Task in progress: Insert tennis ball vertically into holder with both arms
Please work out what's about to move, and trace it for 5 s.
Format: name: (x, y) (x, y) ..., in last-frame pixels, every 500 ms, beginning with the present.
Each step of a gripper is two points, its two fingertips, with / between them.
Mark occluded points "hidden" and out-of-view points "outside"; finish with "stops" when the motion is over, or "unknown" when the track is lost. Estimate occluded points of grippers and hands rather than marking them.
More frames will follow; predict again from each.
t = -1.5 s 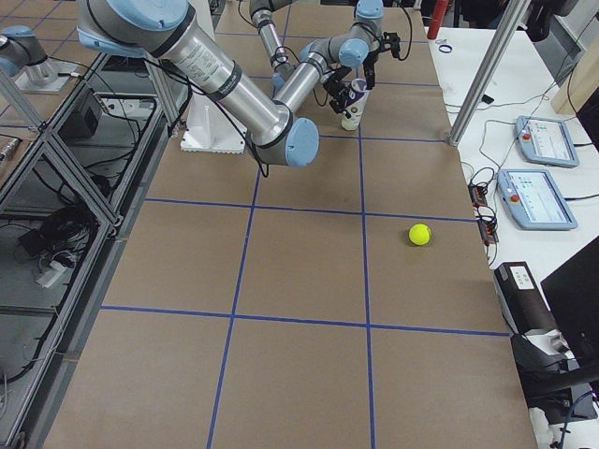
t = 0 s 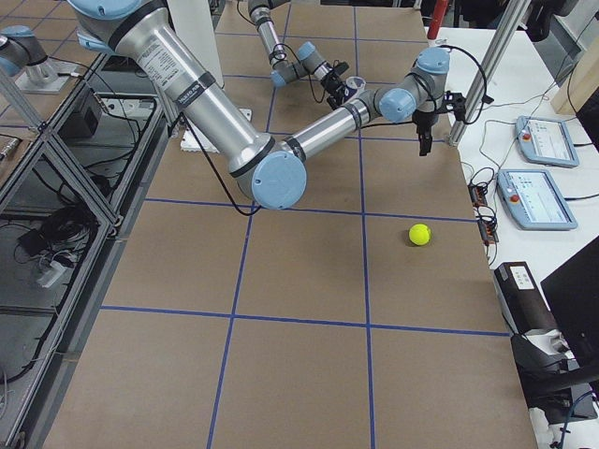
yellow tennis ball: (419, 234) (419, 234) (419, 234) (419, 234) (425, 227) (432, 219) (439, 211) (426, 166) (409, 111) (393, 84) (378, 79)
robot's right gripper: (419, 133)/(422, 154) (434, 169)/(439, 189) (434, 201)/(441, 221) (424, 217)/(432, 236) (417, 224)/(425, 242) (418, 230)/(424, 244) (439, 199)/(445, 213) (442, 147)/(445, 162) (413, 92)/(414, 107) (387, 73)/(387, 88) (371, 68)/(371, 82)

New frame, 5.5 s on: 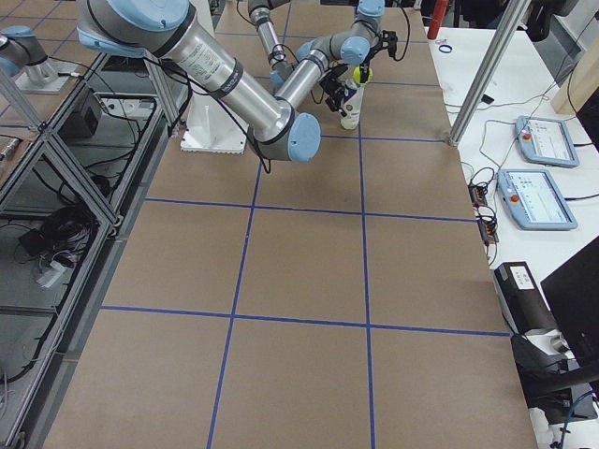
yellow tennis ball: (362, 75) (360, 74) (358, 83) (355, 99) (353, 109) stops
robot's left gripper: (357, 105)/(345, 116) (357, 105)/(345, 116) (357, 105)/(345, 116) (357, 105)/(345, 116) (357, 106)/(345, 116) (356, 104)/(344, 115) (345, 92)/(332, 101) (354, 74)/(343, 85) (372, 45)/(366, 57) (378, 30)/(373, 42) (385, 3)/(379, 15)
robot's right gripper: (362, 69)/(363, 83) (359, 68)/(359, 82) (358, 64)/(359, 82) (358, 60)/(358, 80) (358, 60)/(358, 79) (359, 59)/(359, 79) (364, 62)/(364, 82) (379, 82)/(377, 104) (394, 126)/(394, 149) (403, 183)/(410, 207) (393, 243)/(402, 271)

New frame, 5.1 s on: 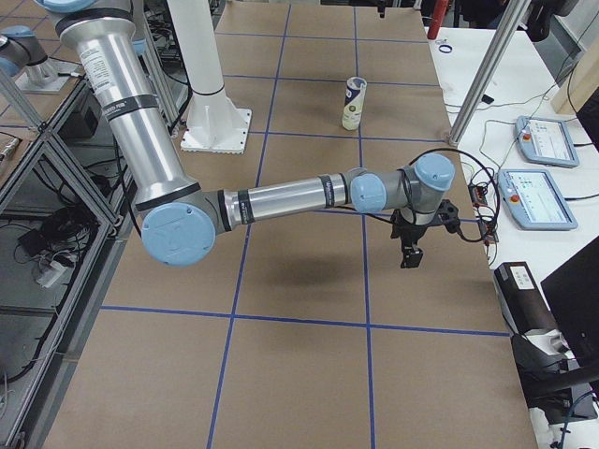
robot's left gripper: (384, 1)/(379, 13) (370, 1)/(366, 11) outside/(360, 7) outside outside/(350, 0) outside/(346, 2) stops
robot's right gripper: (390, 250)/(400, 278) (375, 279)/(386, 309) (363, 292)/(369, 325) (362, 286)/(364, 320) (361, 285)/(362, 319) (358, 283)/(359, 318) (357, 279)/(358, 313) (355, 276)/(357, 310) (357, 272)/(359, 305) (348, 278)/(349, 311) (335, 280)/(335, 313)

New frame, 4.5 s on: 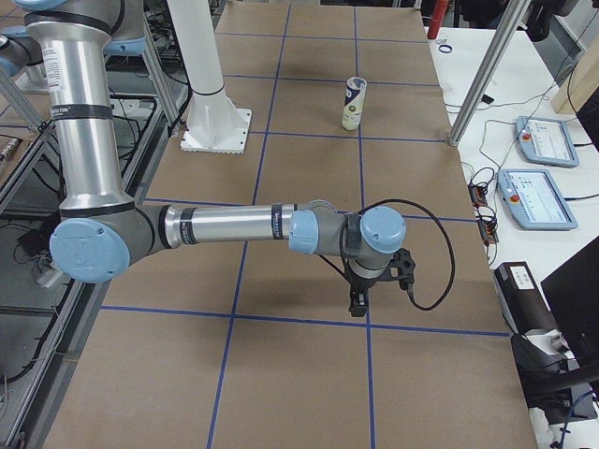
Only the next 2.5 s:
robot's right gripper: (347, 278)/(349, 311) (335, 280)/(335, 313) stops

